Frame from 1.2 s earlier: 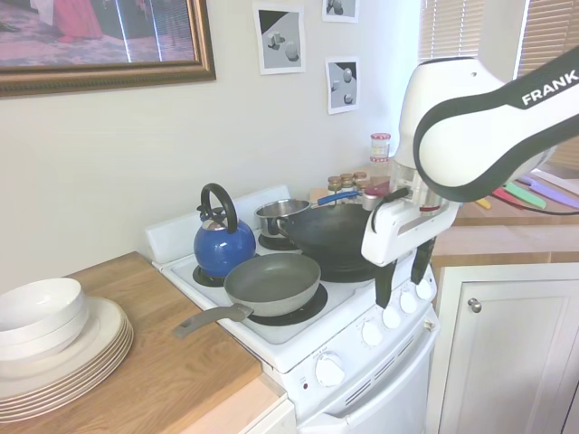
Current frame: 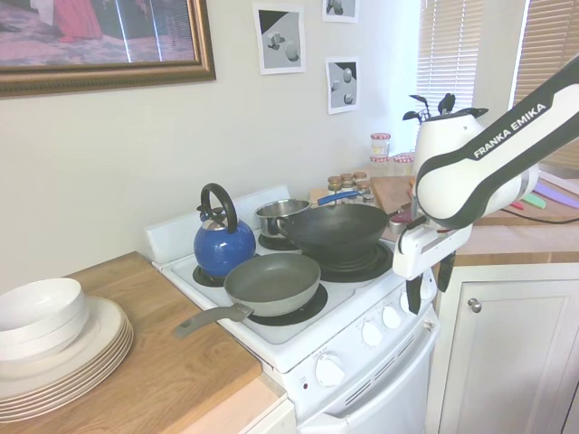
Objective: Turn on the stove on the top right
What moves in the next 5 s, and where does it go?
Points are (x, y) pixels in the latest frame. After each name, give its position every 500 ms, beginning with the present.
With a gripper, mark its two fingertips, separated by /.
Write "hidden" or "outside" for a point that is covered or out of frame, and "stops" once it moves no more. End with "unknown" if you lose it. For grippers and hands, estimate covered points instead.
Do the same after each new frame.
gripper: (441, 291)/(417, 308) (450, 280)/(430, 298) (448, 285)/(433, 298) (444, 290)/(437, 296) (439, 294)/(439, 294) (432, 299)/(432, 299) (428, 301)/(428, 301) (422, 299)/(422, 299) (417, 295)/(417, 295) (413, 292)/(413, 292) (409, 293)/(409, 293)

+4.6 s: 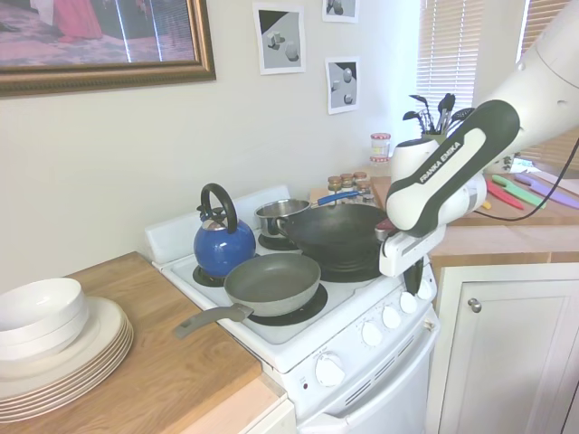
gripper: (412, 293)/(412, 293) (409, 294)/(409, 294) (408, 297)/(408, 297) (406, 303)/(406, 303) (408, 311)/(408, 311) (409, 313)/(409, 313) (409, 314)/(409, 314) (404, 314)/(404, 314) (410, 311)/(410, 311) (416, 309)/(409, 315) (424, 303)/(408, 316)

